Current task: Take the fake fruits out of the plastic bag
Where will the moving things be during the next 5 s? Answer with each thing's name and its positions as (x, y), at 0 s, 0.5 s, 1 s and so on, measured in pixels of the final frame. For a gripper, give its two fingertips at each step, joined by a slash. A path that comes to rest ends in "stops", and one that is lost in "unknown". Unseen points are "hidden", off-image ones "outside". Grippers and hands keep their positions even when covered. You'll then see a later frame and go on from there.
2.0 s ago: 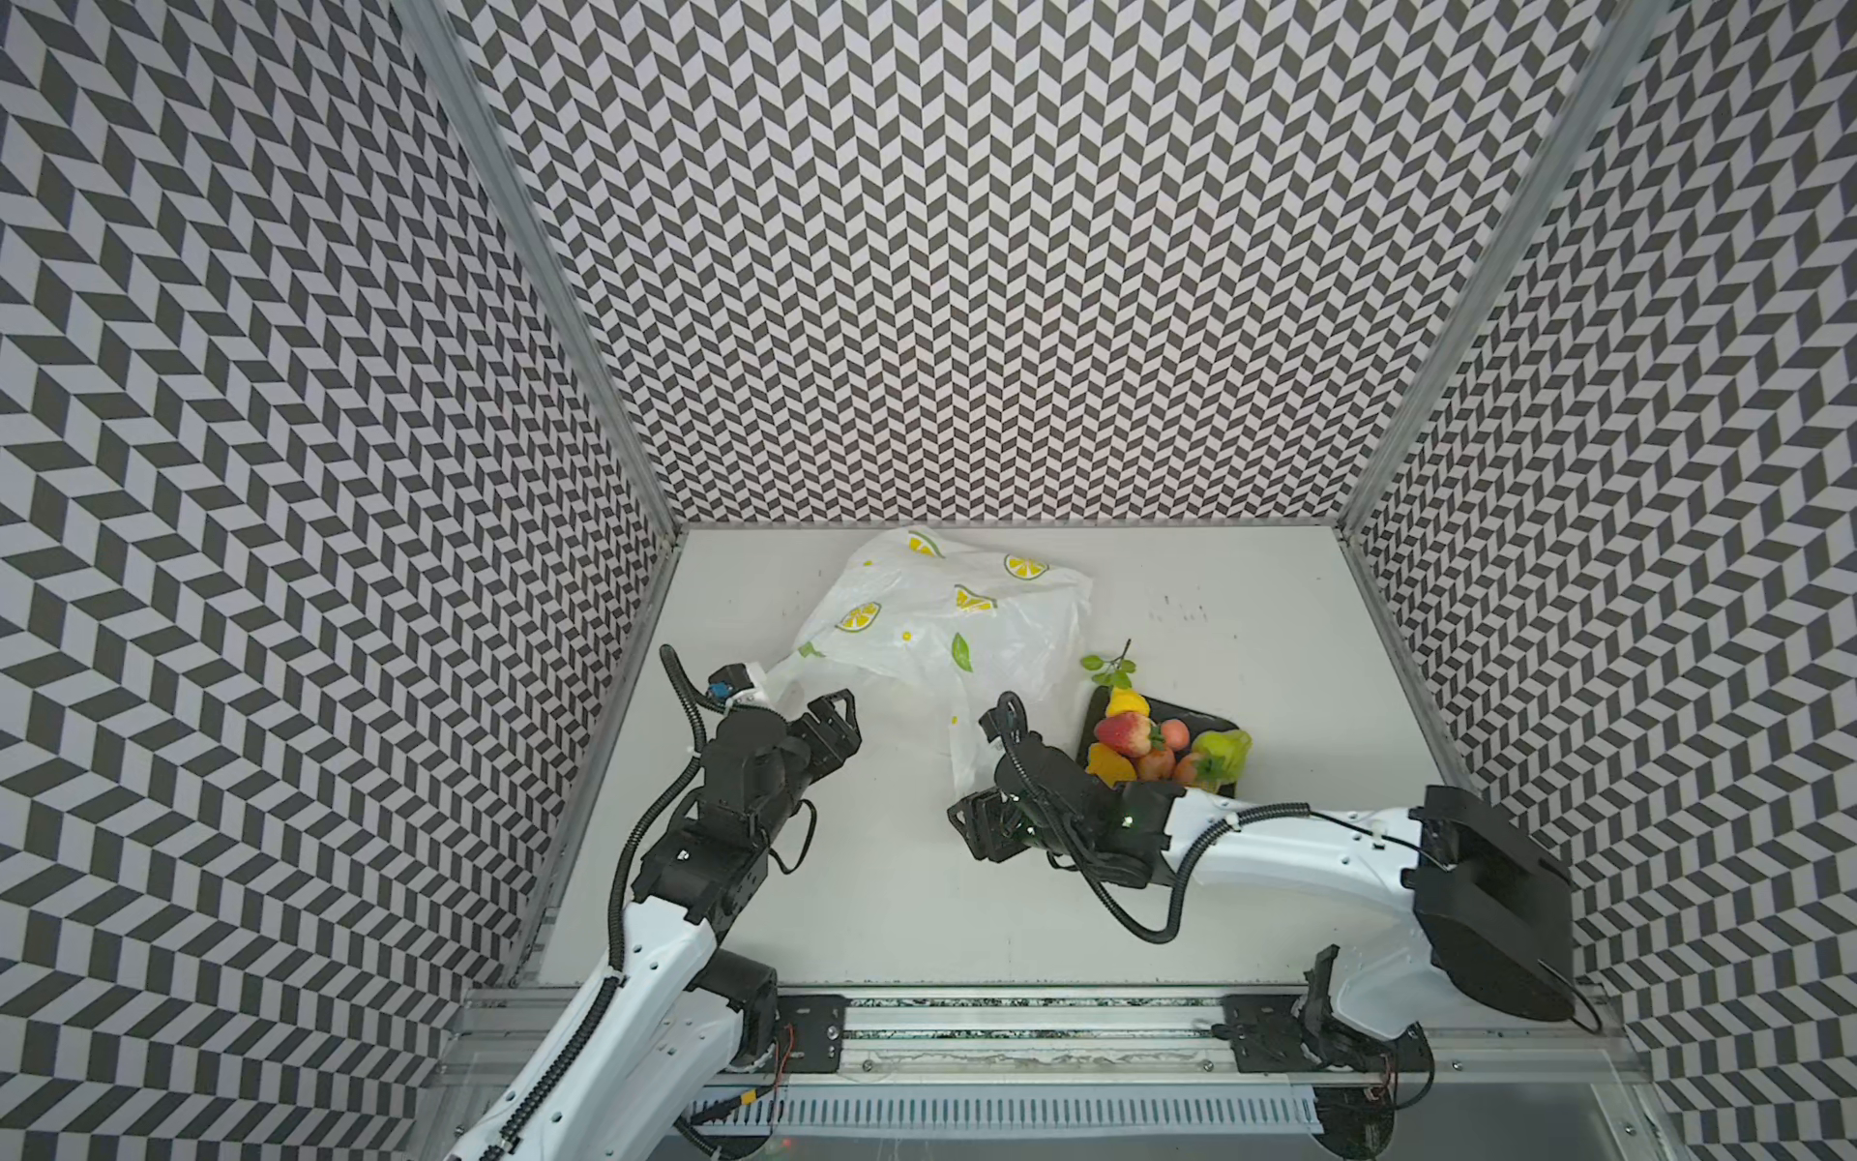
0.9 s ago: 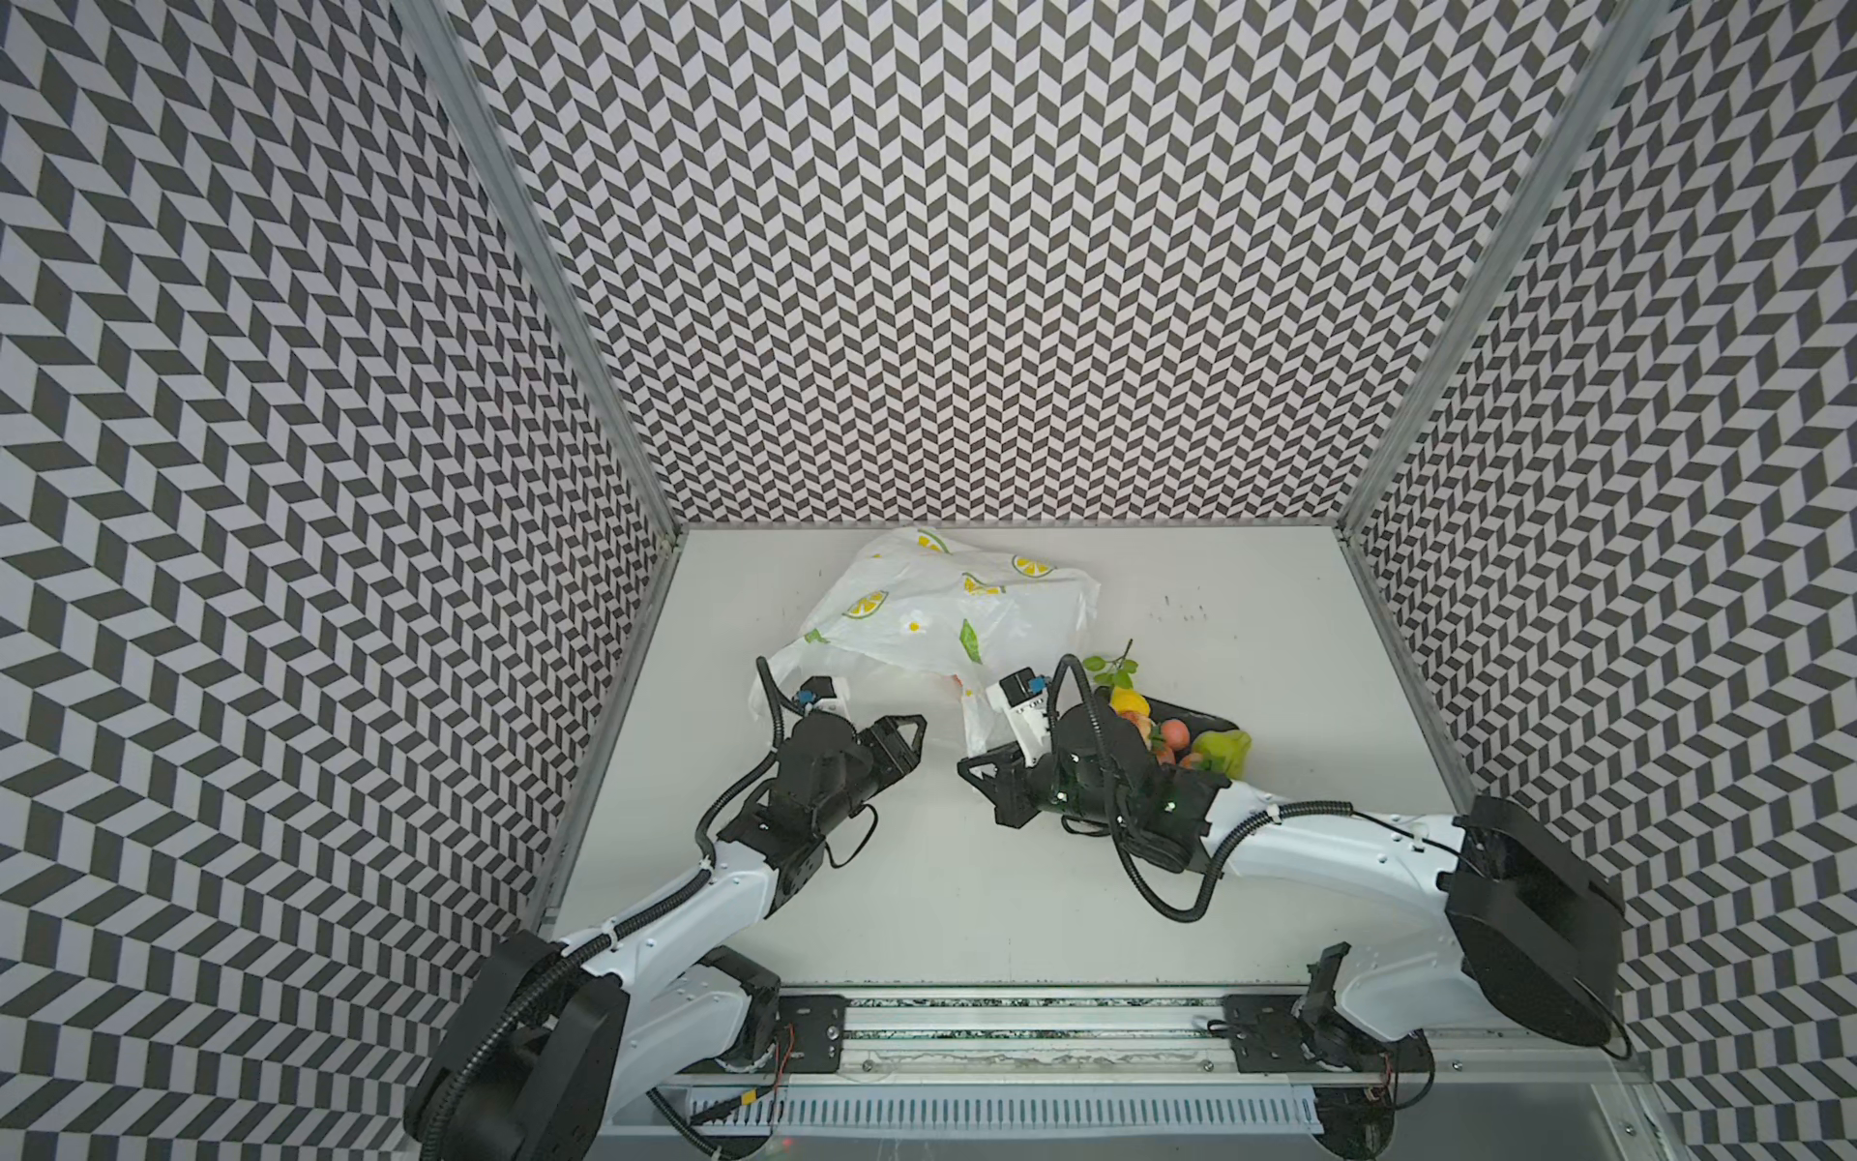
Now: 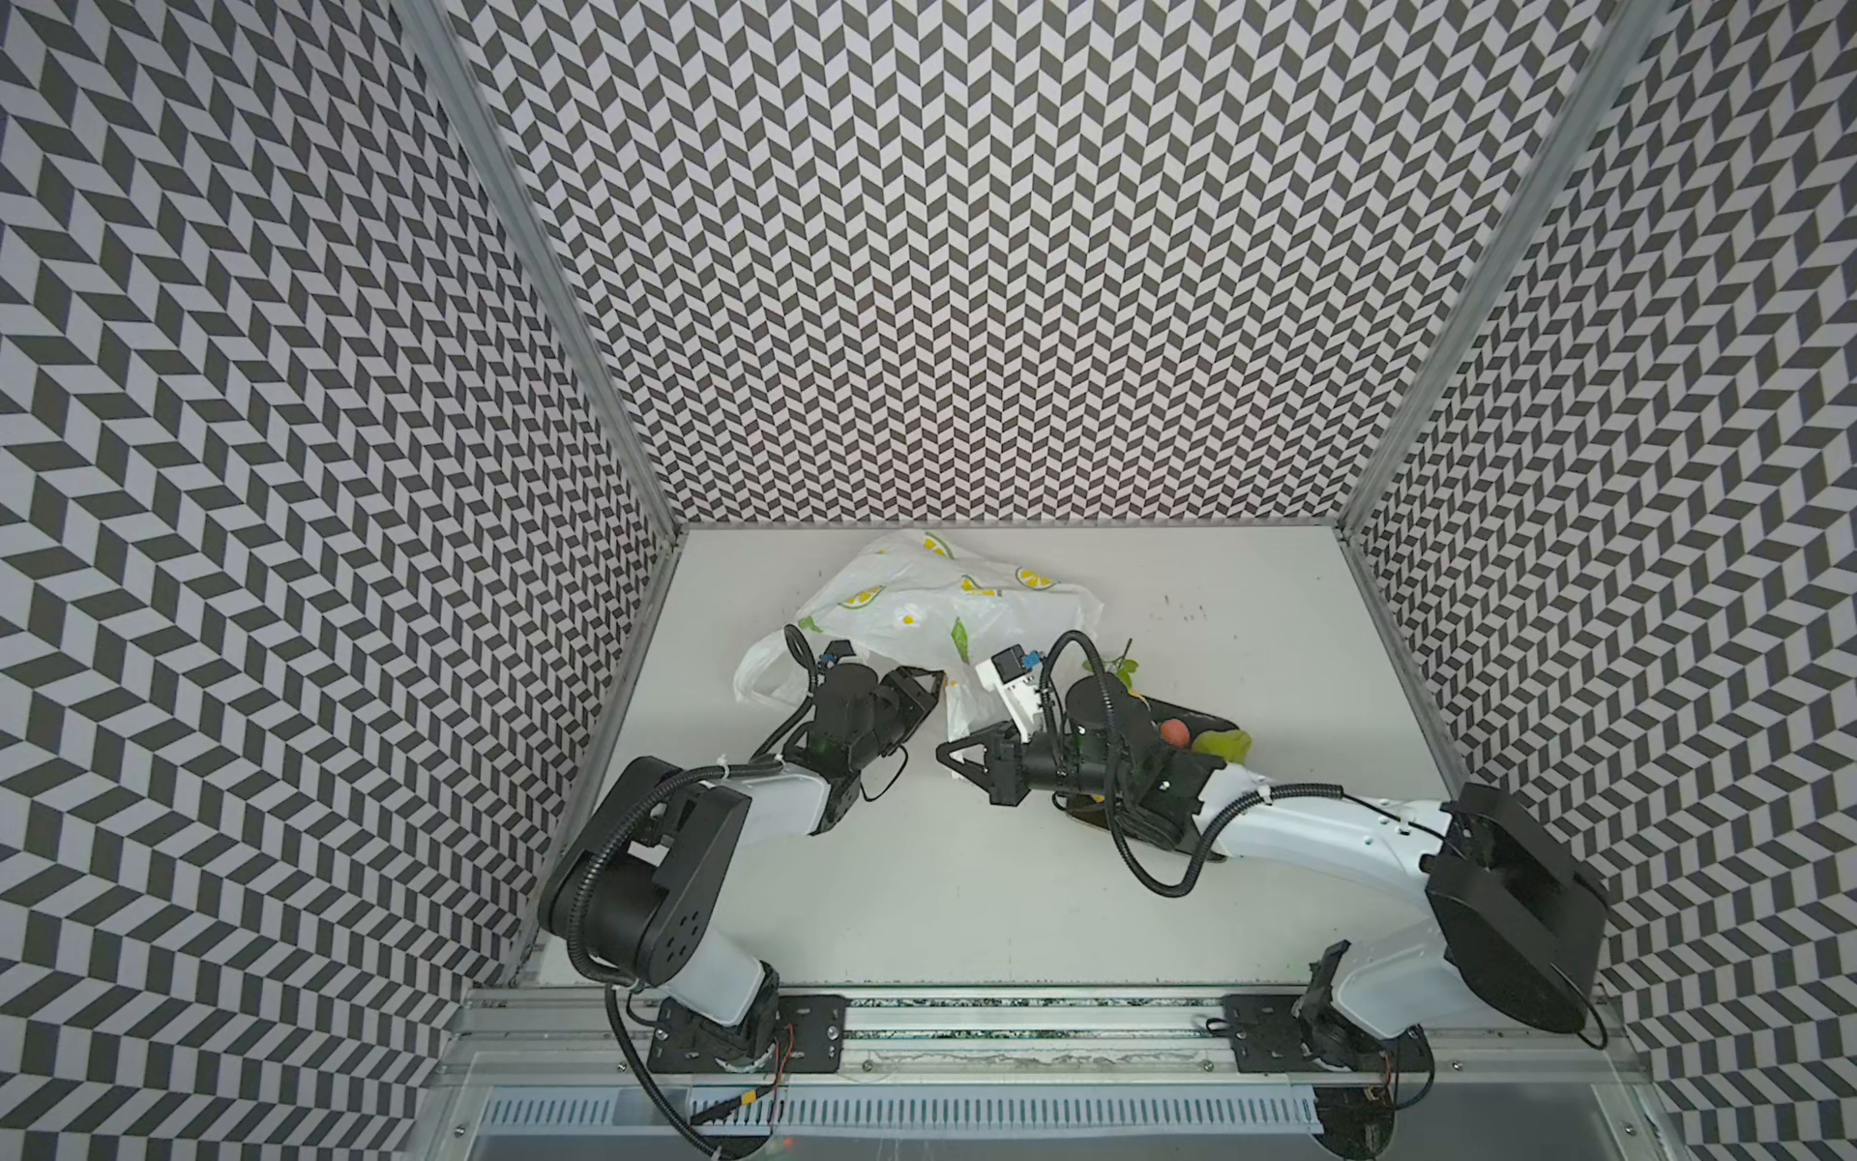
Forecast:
red and yellow fake fruit: hidden hidden hidden hidden (934, 668) (905, 700) (862, 682) (963, 641) (1120, 763) (1148, 769) (1156, 777)
robot's left gripper: (925, 690)/(940, 671) (925, 698)/(937, 678) (936, 683)/(942, 674) (946, 669)/(947, 668) (927, 651)/(928, 650) (877, 690)/(878, 689) (830, 673)/(831, 672) (940, 625)/(942, 624) (1109, 733)/(1110, 733) (1143, 740)/(1144, 740) (1145, 752)/(1147, 752)
robot's right gripper: (936, 756)/(938, 755) (932, 763)/(934, 762) (929, 773)/(930, 771) (926, 778)/(927, 777) (945, 757)/(947, 756) (960, 741)/(961, 741) (958, 741)/(981, 733) (1059, 712)/(1097, 701) (1200, 728)/(1239, 725) stops

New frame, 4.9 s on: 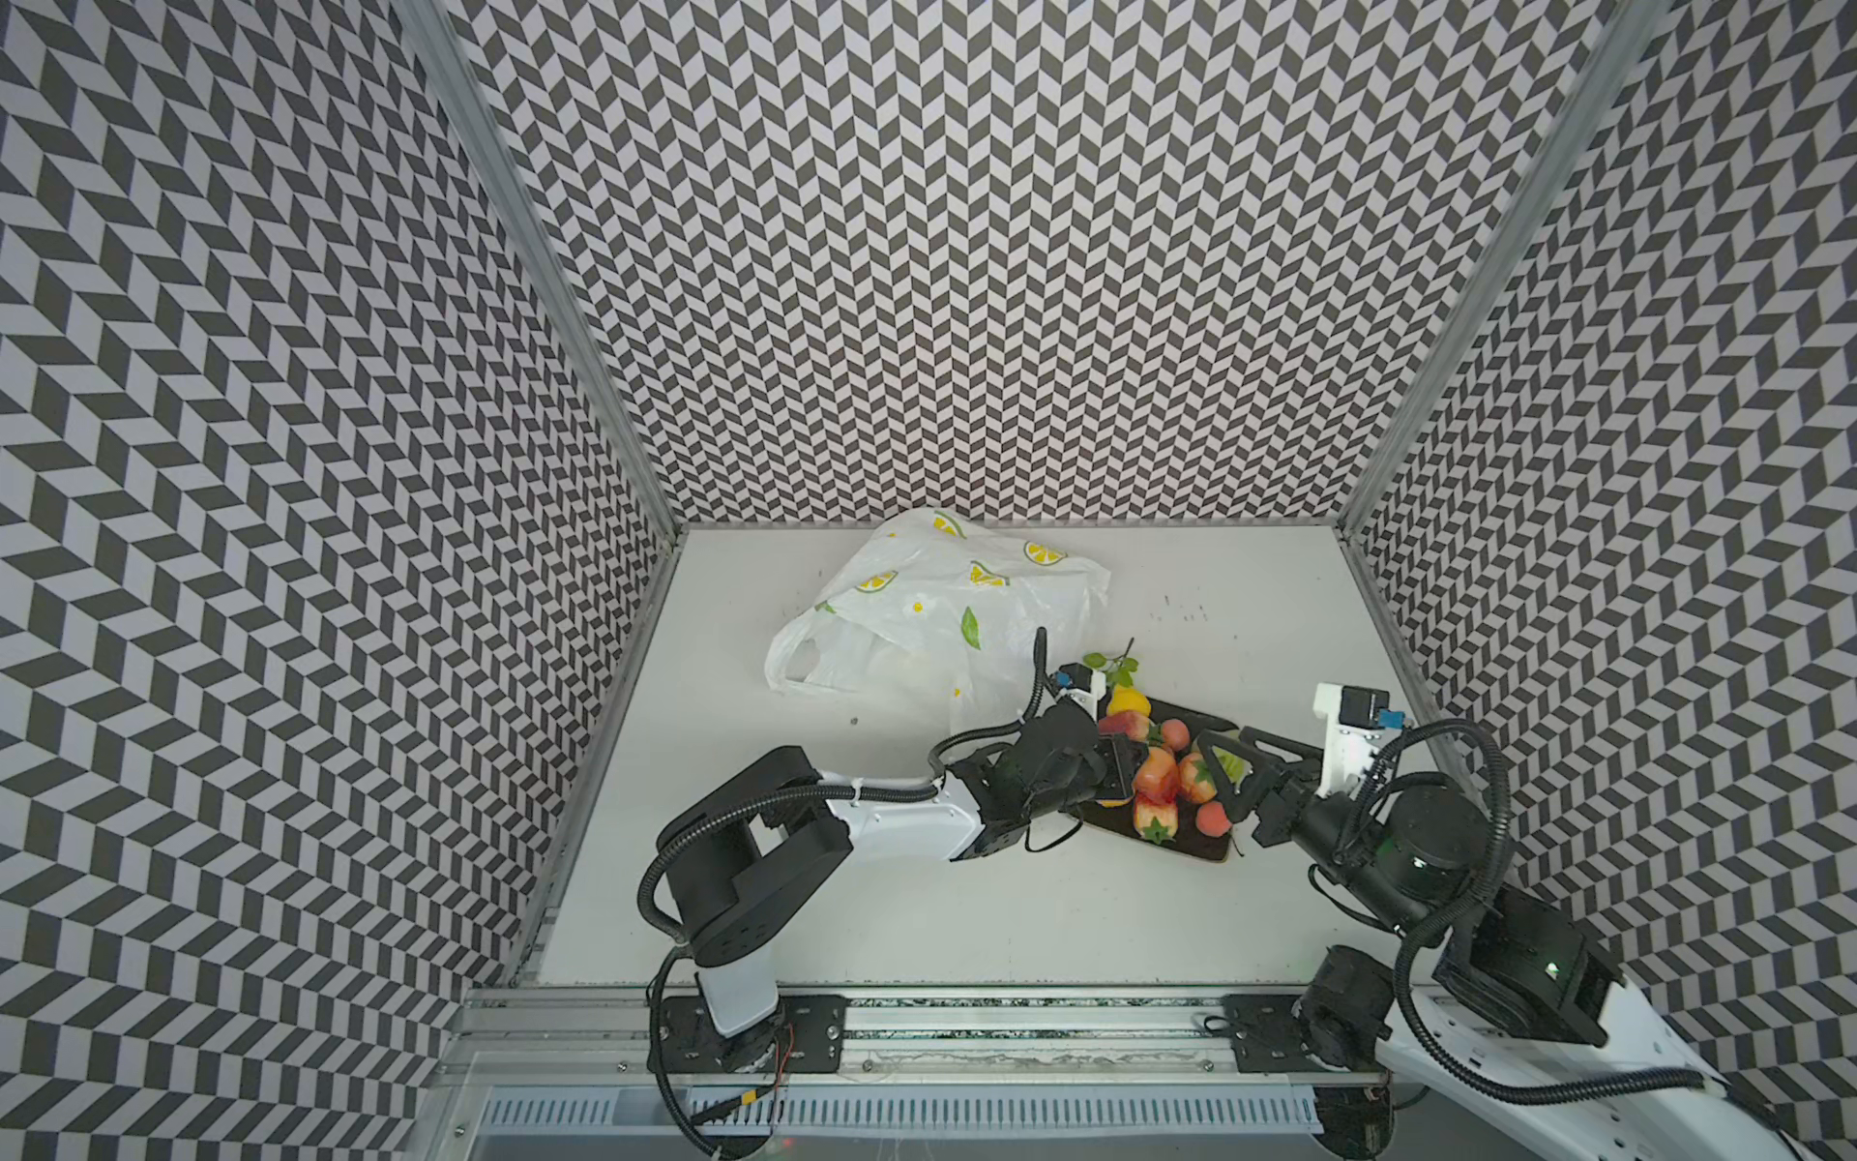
robot's left gripper: (1145, 750)/(1147, 750) (1129, 754)/(1161, 752) (1124, 722)/(1170, 723) (955, 675)/(989, 665) (822, 737)/(847, 713) (831, 738)/(855, 715) (845, 732)/(871, 711) (882, 745)/(899, 732) (951, 761)/(962, 755) (963, 772)/(974, 768) (942, 770)/(957, 763)
robot's right gripper: (1198, 736)/(1237, 733) (1194, 738)/(1234, 734) (1184, 739)/(1224, 734) (1093, 747)/(1138, 735) (951, 795)/(999, 776) (932, 770)/(961, 764) (935, 761)/(974, 754) (956, 738)/(1003, 733) (954, 719)/(1008, 718) (953, 719)/(999, 718) (981, 714)/(984, 714)

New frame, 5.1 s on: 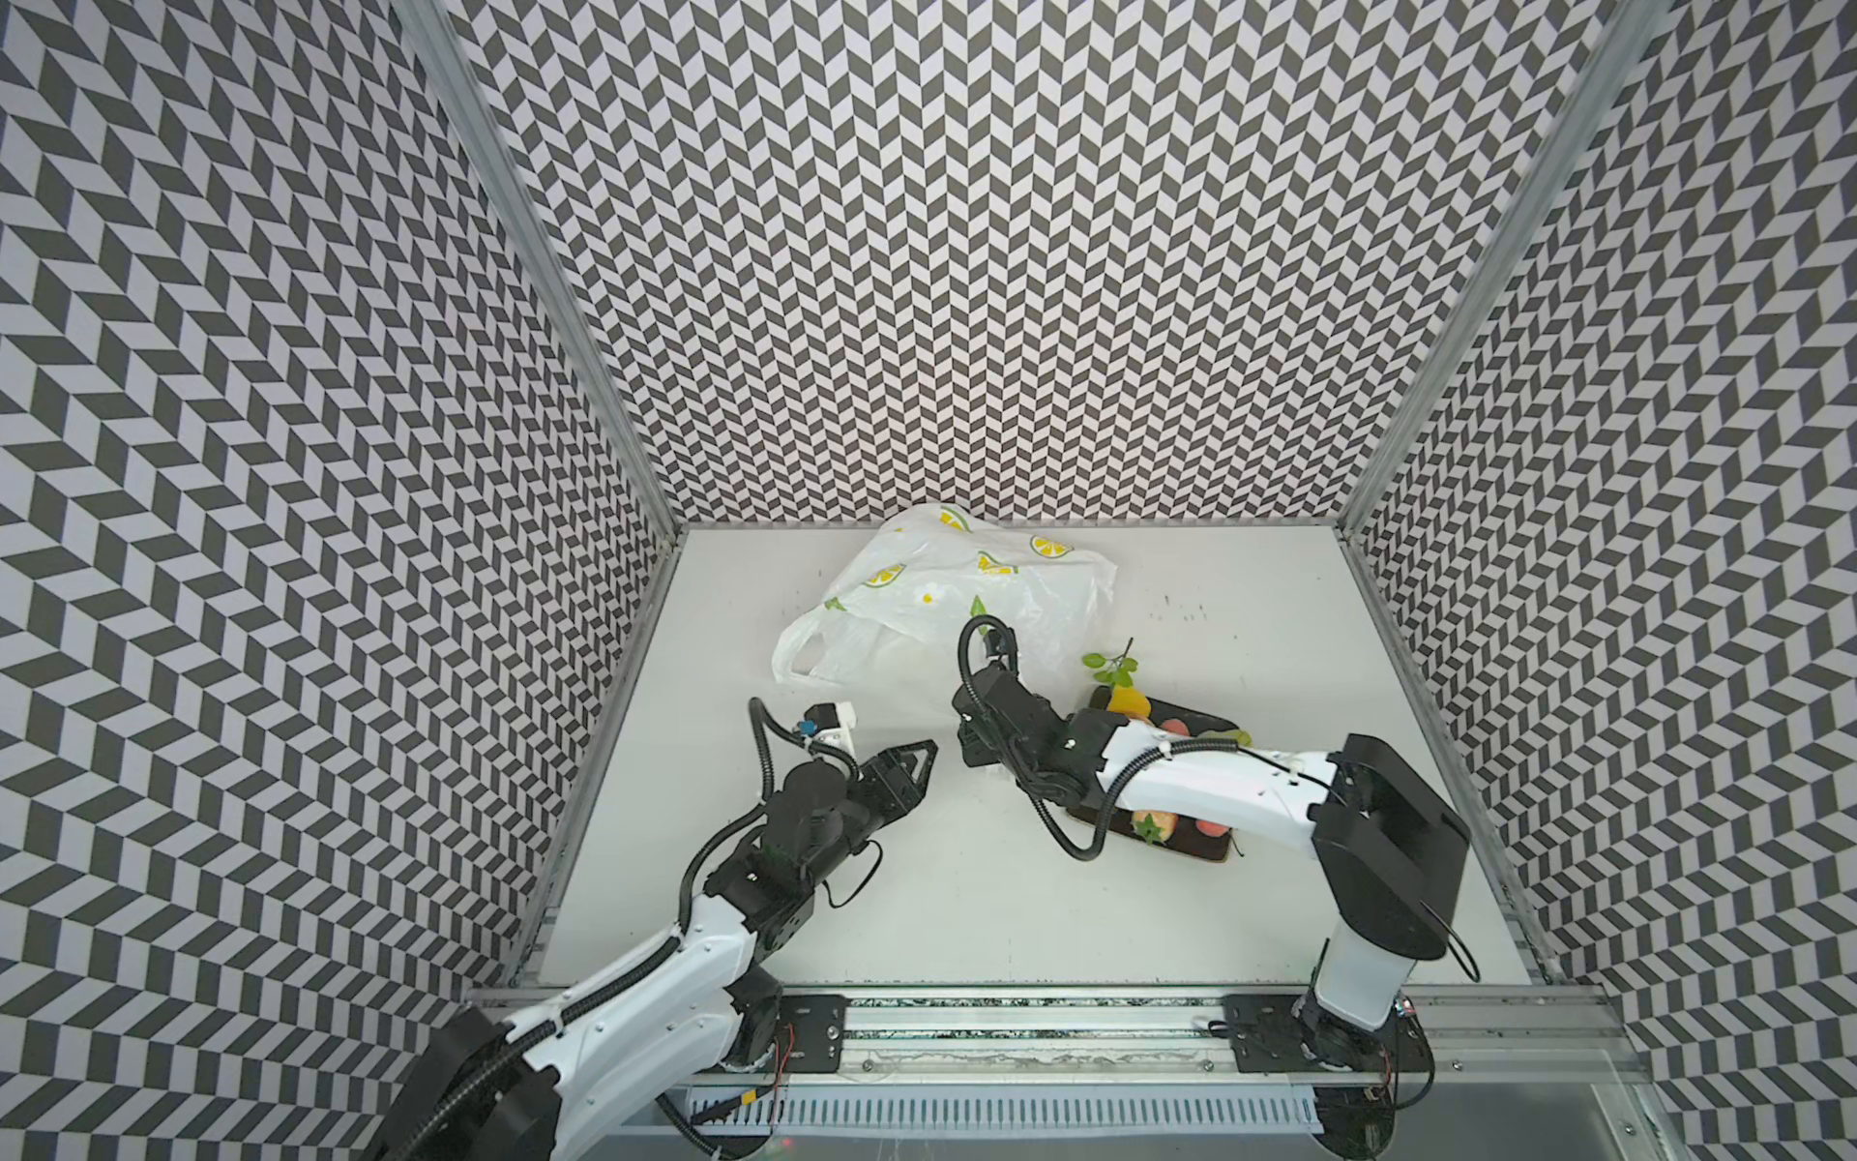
white plastic bag with lemon print: (946, 612) (940, 649) (934, 676) (931, 676) (931, 653) (922, 657) (904, 676) (884, 688) (878, 690) stops
robot's left gripper: (914, 755)/(933, 744) (911, 752)/(930, 737) (932, 757)/(951, 743) (939, 735)/(957, 721) (944, 725)/(964, 710) (947, 721)/(971, 702) (934, 743)/(965, 718) (926, 761)/(958, 732) (920, 752)/(938, 736) stops
robot's right gripper: (981, 710)/(984, 710) (984, 758)/(986, 757) (992, 774)/(1024, 750) (1054, 618)/(1071, 618) (1045, 640)/(1056, 639) (1025, 669)/(1037, 667) (988, 697)/(998, 694) (946, 741)/(953, 739) (965, 716)/(984, 712) (974, 727)/(1011, 709) (909, 760)/(956, 730)

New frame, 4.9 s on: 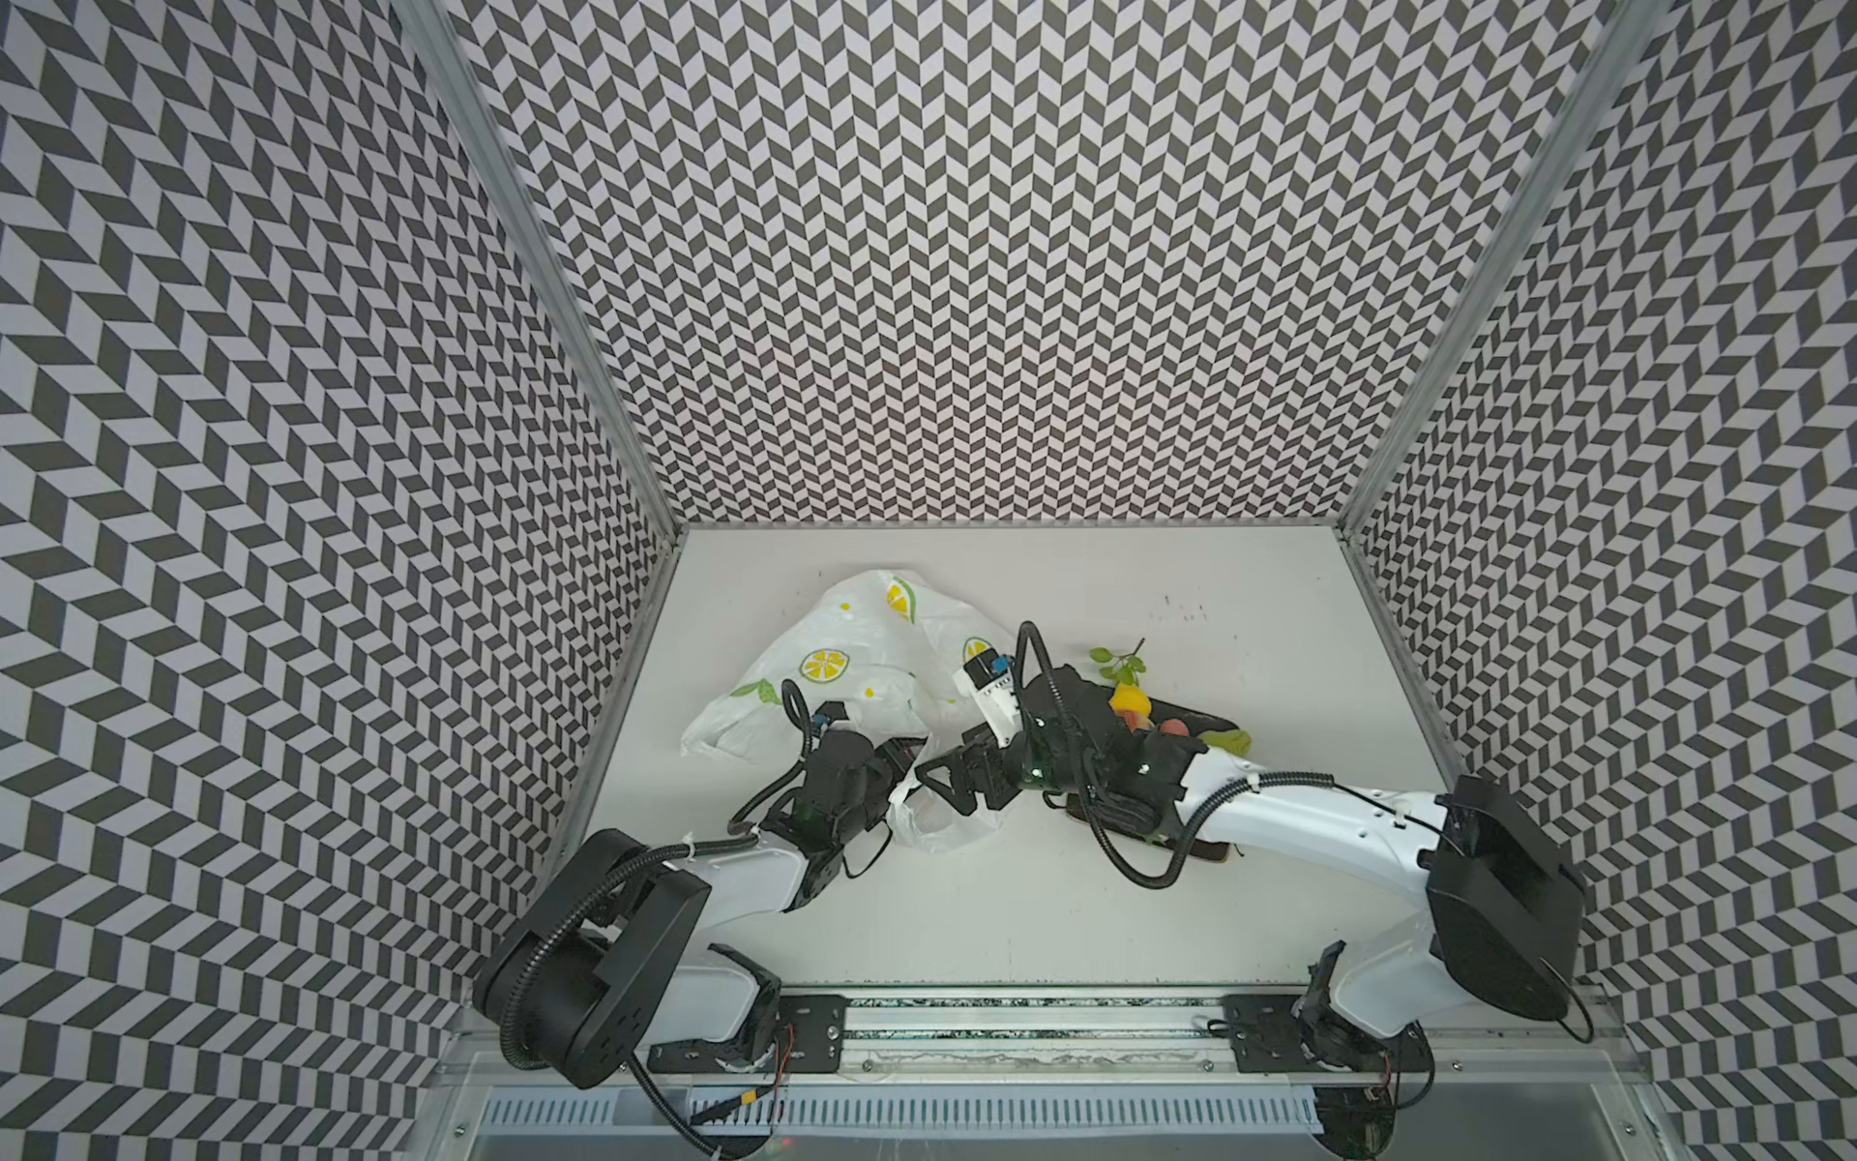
white plastic bag with lemon print: (868, 694) (867, 694) (866, 694) (865, 694) (865, 694) (900, 708) (913, 709) (911, 708) (900, 700) (897, 650) (902, 650)
red fake apple: hidden hidden hidden hidden hidden (914, 813) (912, 817) (920, 821) (905, 810) (853, 723) (922, 722)
robot's left gripper: (912, 759)/(929, 745) (910, 763)/(928, 748) (906, 758)/(923, 744) (906, 758)/(925, 744) (908, 759)/(926, 745) (894, 778)/(924, 756) (892, 796)/(928, 771) (904, 797)/(939, 780) (888, 788)/(916, 775) (830, 700)/(858, 685) (893, 695)/(921, 686)
robot's right gripper: (920, 769)/(964, 737) (913, 761)/(937, 750) (960, 769)/(963, 768) (931, 756)/(975, 745) (929, 755)/(940, 756) (979, 771)/(981, 771) (995, 780)/(997, 780) (989, 780)/(991, 780) (975, 760)/(977, 760) (932, 706)/(951, 703) (1028, 639)/(1076, 635)

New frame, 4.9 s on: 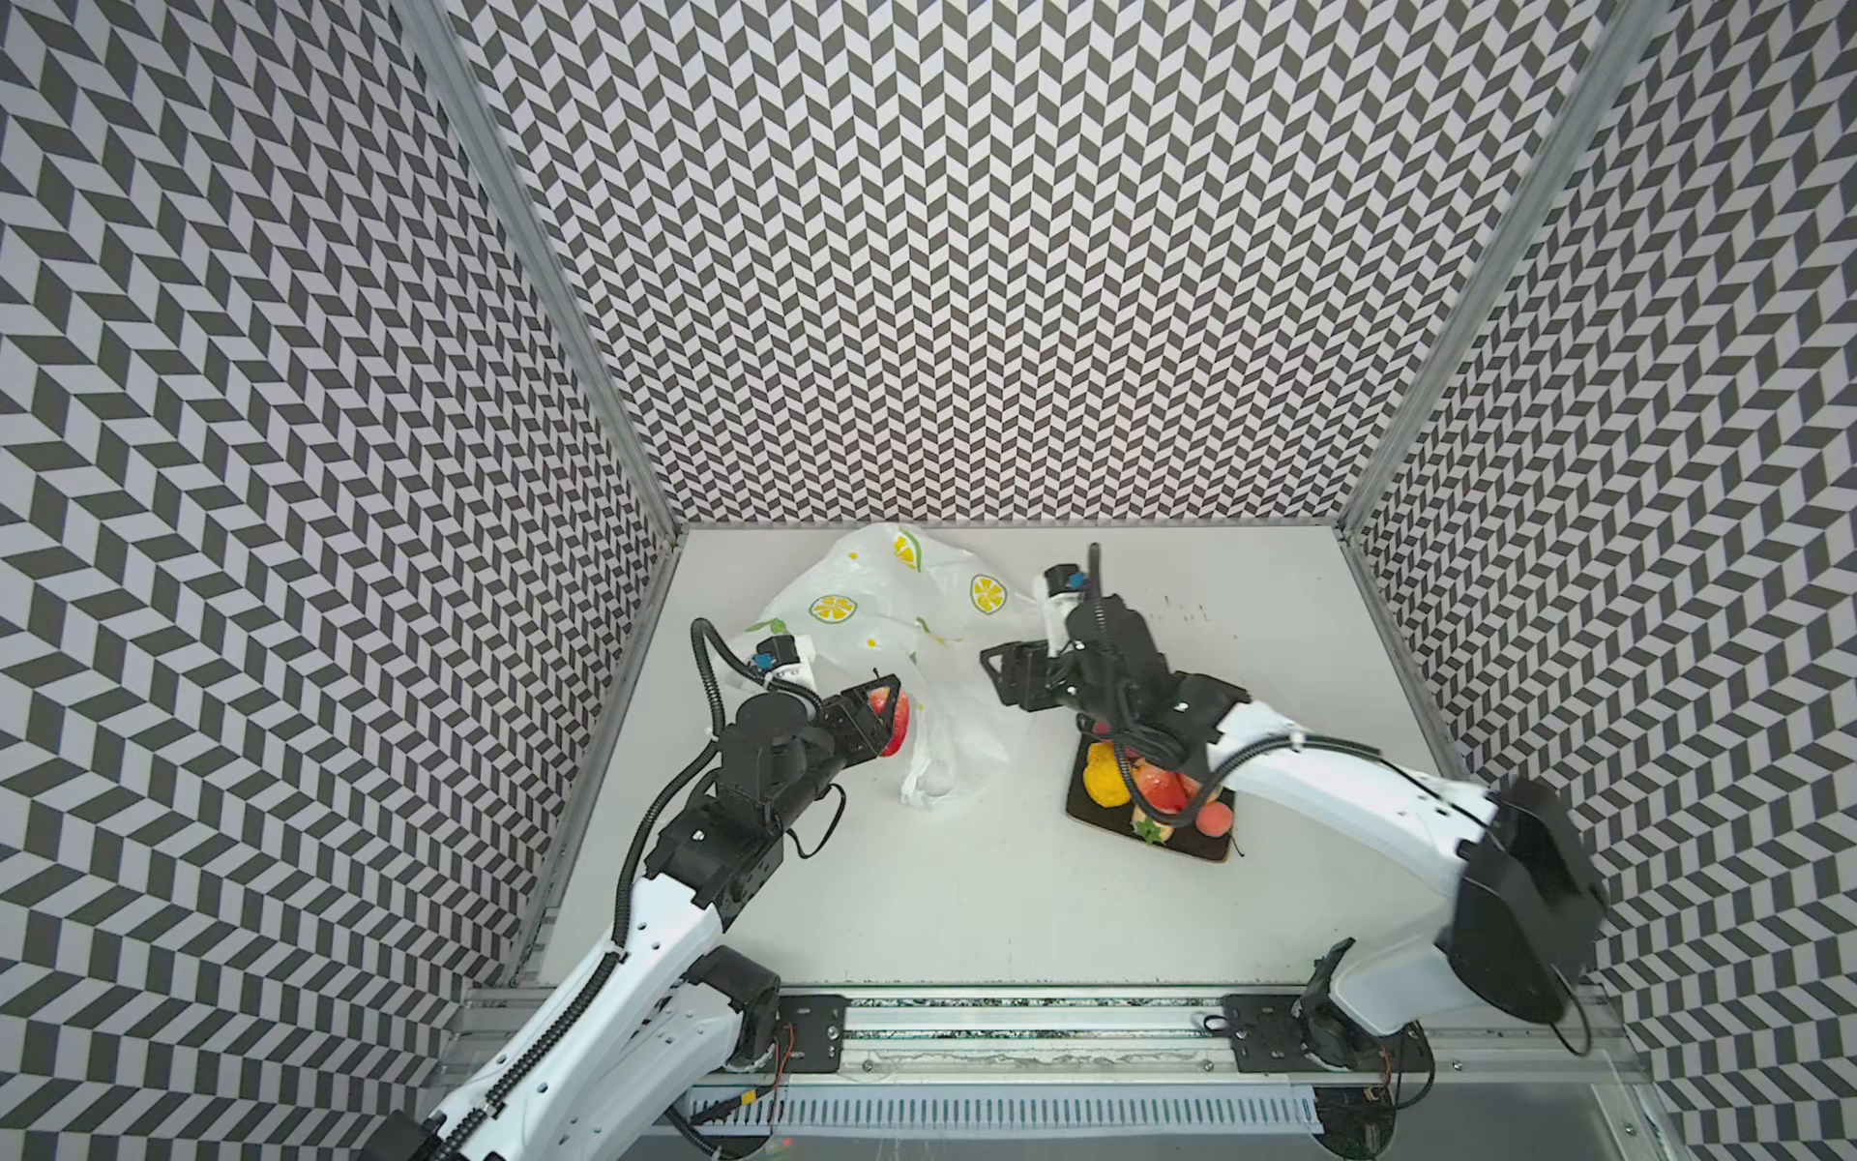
red fake apple: (885, 720) (1068, 729) (1133, 729) (1173, 733) stops
yellow fake lemon with leaves: hidden (1126, 697) hidden hidden hidden hidden hidden (1164, 694) stops
robot's left gripper: (869, 694)/(896, 683) (1054, 696)/(1086, 698) (1166, 682)/(1200, 690) (1179, 699)/(1213, 708) (1173, 710)/(1213, 722) (1169, 699)/(1221, 714) (1146, 641)/(1208, 656) (843, 649)/(898, 633) (673, 724)/(732, 689) (702, 699)/(772, 675) (723, 681)/(796, 666)
robot's right gripper: (985, 654)/(1032, 647) (1168, 662)/(1220, 662) (1230, 691)/(1282, 696) (1243, 696)/(1294, 702) (1245, 697)/(1295, 703) (1244, 697)/(1294, 703) (1228, 696)/(1279, 705) (1247, 659)/(1301, 683) (1305, 679)/(1364, 708) (1253, 668)/(1313, 680) (1242, 663)/(1307, 671)

